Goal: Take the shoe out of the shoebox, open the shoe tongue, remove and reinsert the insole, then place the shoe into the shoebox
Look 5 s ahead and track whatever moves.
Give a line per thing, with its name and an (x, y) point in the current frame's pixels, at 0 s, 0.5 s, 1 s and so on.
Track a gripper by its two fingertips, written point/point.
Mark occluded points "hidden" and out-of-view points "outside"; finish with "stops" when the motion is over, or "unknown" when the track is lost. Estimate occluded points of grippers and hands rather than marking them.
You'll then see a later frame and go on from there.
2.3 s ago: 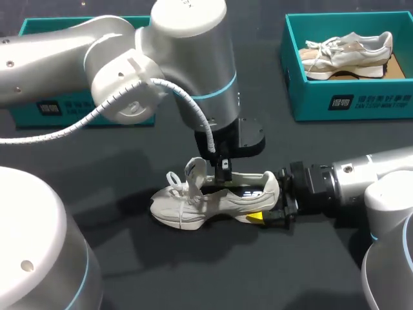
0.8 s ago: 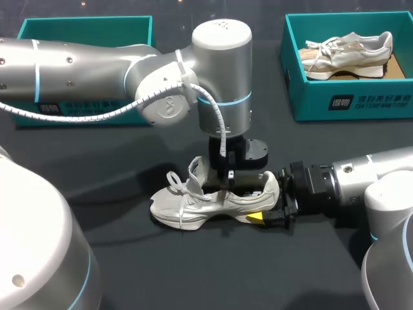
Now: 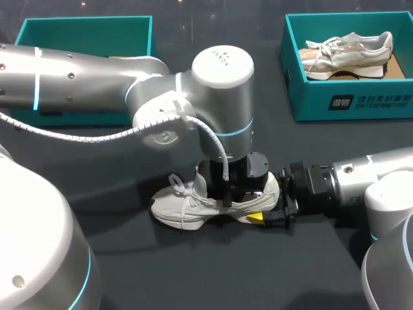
blue and black insole: (218, 201) (219, 201) (218, 200) (218, 198) (219, 196) (220, 194) (223, 191) (224, 190) (225, 190) (227, 187) (231, 182)
robot's left gripper: (228, 201)/(228, 212) (228, 203)/(229, 209) (228, 201)/(228, 202) (225, 195)/(225, 195) (219, 189)/(219, 189) (221, 183)/(221, 184) (228, 176)/(228, 177) (241, 168)/(241, 187) (244, 177)/(246, 195) (252, 182)/(252, 184) (254, 167)/(254, 168)

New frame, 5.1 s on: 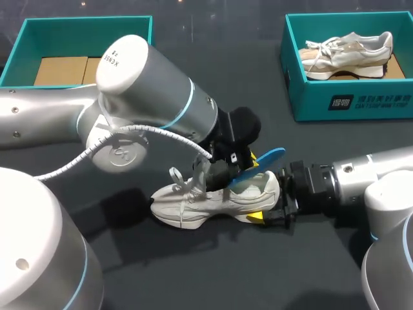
blue and black insole: (232, 181) (233, 182) (234, 182) (235, 182) (245, 171) (250, 158) (262, 138) (263, 124) (254, 115) (244, 107) (232, 114)
robot's left gripper: (255, 165)/(255, 167) (256, 166)/(260, 180) (253, 174)/(258, 187) (257, 179)/(257, 181) (265, 166)/(265, 168) (273, 151)/(273, 152) (276, 142)/(276, 144) (276, 110)/(276, 112) (268, 110)/(268, 112) (258, 100)/(258, 102) (248, 102)/(248, 103)

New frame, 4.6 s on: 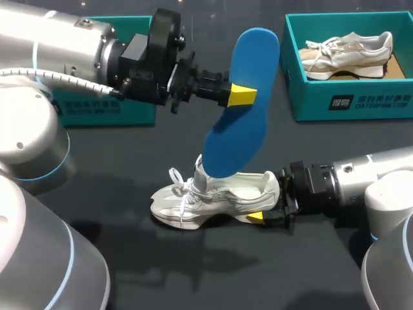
blue and black insole: (242, 105) (230, 116) (217, 126) (214, 131) stops
robot's left gripper: (255, 95)/(255, 97) (242, 105)/(242, 107) (228, 110)/(228, 112) (224, 115)/(224, 117) stops
robot's right gripper: (247, 217)/(245, 190) (247, 217)/(245, 190) (247, 217)/(245, 190) (248, 218)/(245, 190) (254, 218)/(251, 190) (266, 206)/(265, 179) (272, 201)/(272, 175) (270, 198)/(270, 171) (262, 195)/(263, 168) (245, 185)/(244, 158) (237, 187)/(235, 159)

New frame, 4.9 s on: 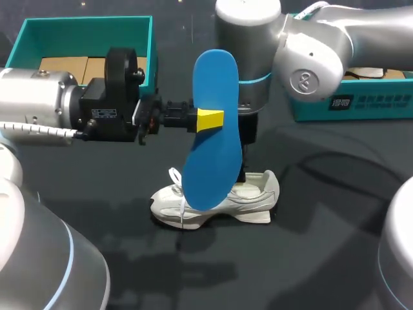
white sneaker: (214, 200) (214, 200) (214, 198) (215, 193) (217, 189) (223, 189) (226, 191) (228, 192) stops
robot's right gripper: (237, 186)/(236, 159) (234, 190)/(232, 164) (231, 186)/(230, 177) (230, 182)/(230, 181) (236, 182)/(237, 181) (236, 185)/(237, 184) (233, 191)/(234, 190) (237, 195)/(239, 195) (241, 196)/(247, 195) (227, 189)/(256, 182) (246, 175)/(273, 167)

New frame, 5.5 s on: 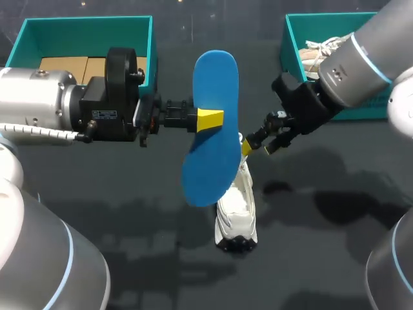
blue and black insole: (213, 130) (211, 119) (209, 109) (206, 112) (207, 115) (208, 122) (214, 130) (222, 128) (226, 127) stops
robot's left gripper: (222, 115)/(223, 117) (218, 101)/(218, 104) (218, 104)/(218, 107) (215, 118)/(215, 121) (217, 134)/(217, 136) (218, 136)/(218, 137) (224, 143)/(224, 145) (232, 140)/(231, 142) (237, 141)/(237, 142) stops
robot's right gripper: (242, 154)/(264, 152) (255, 144)/(273, 148) (258, 137)/(273, 144) (269, 121)/(282, 133) (274, 109)/(282, 122) (275, 106)/(281, 120) (259, 102)/(264, 117) (243, 111)/(247, 128) (237, 112)/(240, 125) (233, 114)/(235, 122) (230, 116)/(230, 119)

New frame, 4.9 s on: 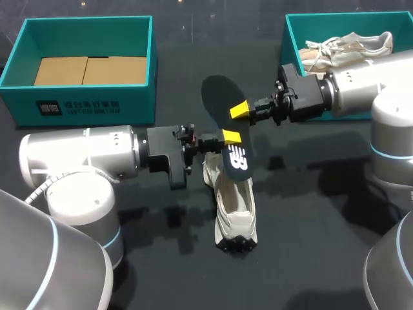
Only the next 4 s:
blue and black insole: (228, 127) (228, 123) (234, 129) (235, 137) stops
robot's left gripper: (239, 140)/(239, 141) (240, 140)/(240, 141) (223, 120)/(218, 137) (194, 104)/(187, 131) (196, 89)/(182, 118) (202, 76)/(180, 105) (224, 57)/(194, 85) (248, 45)/(210, 67) (262, 51)/(221, 62)
robot's right gripper: (230, 115)/(231, 119) (230, 115)/(230, 116) (235, 121)/(235, 122) (236, 128)/(236, 130) stops

